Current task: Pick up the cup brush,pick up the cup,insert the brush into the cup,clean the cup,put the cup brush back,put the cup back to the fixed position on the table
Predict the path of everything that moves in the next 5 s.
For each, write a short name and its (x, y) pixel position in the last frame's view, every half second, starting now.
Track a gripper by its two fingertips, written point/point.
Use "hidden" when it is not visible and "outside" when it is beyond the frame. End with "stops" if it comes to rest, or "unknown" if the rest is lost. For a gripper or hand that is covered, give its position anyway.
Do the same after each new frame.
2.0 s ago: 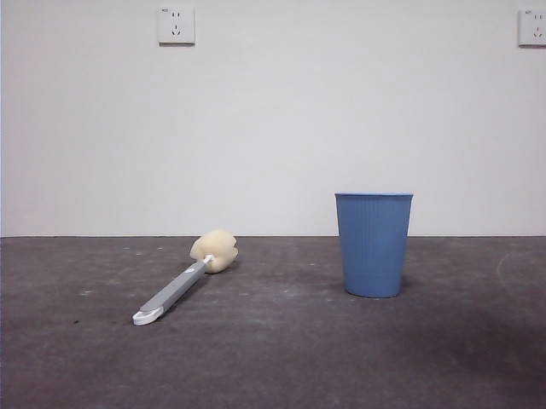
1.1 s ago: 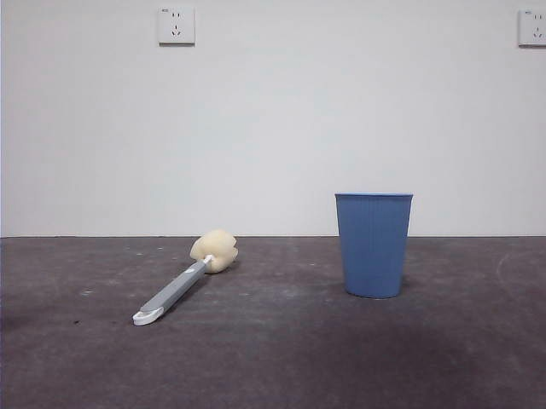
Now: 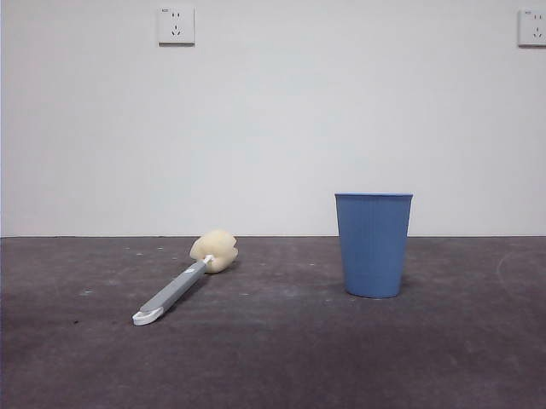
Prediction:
sponge cup brush with grey handle: (189, 274) (189, 274) (189, 274) (189, 274) (189, 274) (190, 274) (212, 260) (175, 124) (154, 78) stops
left gripper: outside outside (3, 90)/(56, 76) (85, 214)/(163, 206) (123, 273)/(203, 279) (132, 301)/(190, 311) (152, 288)/(171, 294) (101, 144)/(118, 148) (71, 93)/(86, 97) (65, 93)/(78, 96) (65, 93)/(78, 96)
right gripper: outside outside outside outside outside outside outside (386, 136)/(462, 168) (360, 186)/(435, 205) (335, 217)/(403, 226) (335, 227)/(394, 234)

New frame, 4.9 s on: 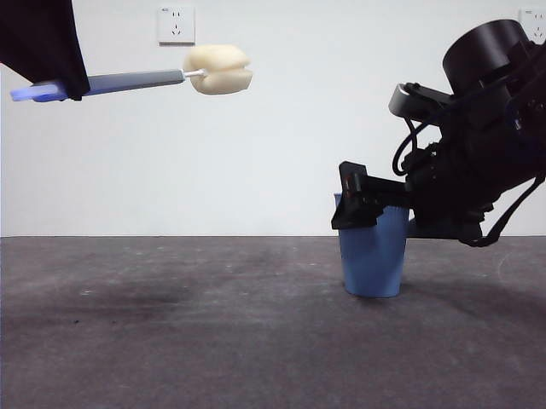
sponge cup brush with grey handle: (150, 79) (151, 81) (149, 105) (166, 162) (209, 178) (256, 196) (227, 191) (233, 193) (294, 201) (215, 175) (98, 102)
blue plastic cup: (374, 244) (376, 242) (420, 201) (436, 190) (418, 185) (406, 187) (404, 187) (401, 187) (405, 184) (401, 187) (410, 108)
left gripper: (65, 93)/(78, 96) (64, 93)/(77, 97) (17, 113)/(28, 120) (0, 153)/(1, 161) (32, 176)/(36, 185) (109, 195)/(118, 204) (52, 185)/(56, 194) (68, 193)/(74, 202) (171, 207)/(180, 216) (51, 160)/(58, 170) outside
right gripper: (333, 225)/(395, 232) (340, 233)/(392, 237) (383, 211)/(433, 191) (427, 237)/(452, 208) (425, 240)/(435, 209) (416, 245)/(424, 212) (412, 246)/(420, 212) (410, 247)/(418, 212) (415, 243)/(422, 210) (409, 246)/(417, 212) (384, 141)/(418, 116)

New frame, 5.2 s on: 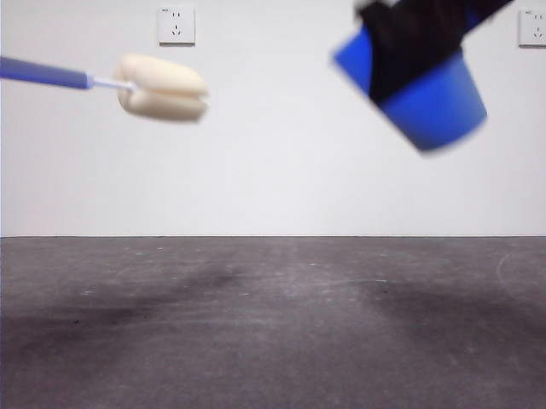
sponge cup brush with grey handle: (55, 76) (159, 112) (207, 193) (211, 248) (217, 270) stops
blue plastic cup: (414, 79) (422, 0) (448, 0) (450, 0) (453, 0) (446, 0) (414, 39) (386, 126) (378, 217) (379, 241) (381, 244)
left gripper: outside (94, 123)/(108, 128) (161, 213)/(183, 222) (170, 273)/(193, 280) (176, 301)/(200, 308) (169, 298)/(215, 300) (148, 240)/(224, 229) (139, 136)/(210, 108) (120, 95)/(188, 60) (113, 92)/(181, 58) (104, 98)/(171, 67)
right gripper: (375, 102)/(418, 81) outside outside outside outside outside outside (340, 135)/(398, 142) (341, 210)/(395, 214) (343, 234)/(397, 236) (349, 220)/(415, 225)

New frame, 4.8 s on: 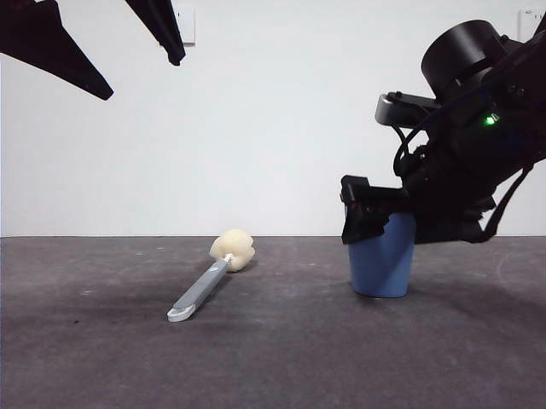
left gripper: (108, 95)/(177, 62) (98, 102)/(165, 72) (87, 110)/(138, 86) (82, 115)/(103, 103) (104, 76)/(112, 75) outside outside outside outside outside outside
right gripper: (344, 240)/(403, 239) (355, 195)/(430, 208) (397, 146)/(472, 177) (466, 122)/(506, 151) (484, 136)/(494, 140) (484, 136)/(494, 140) (484, 136)/(494, 140) (484, 136)/(494, 140) (484, 136)/(494, 139) outside outside

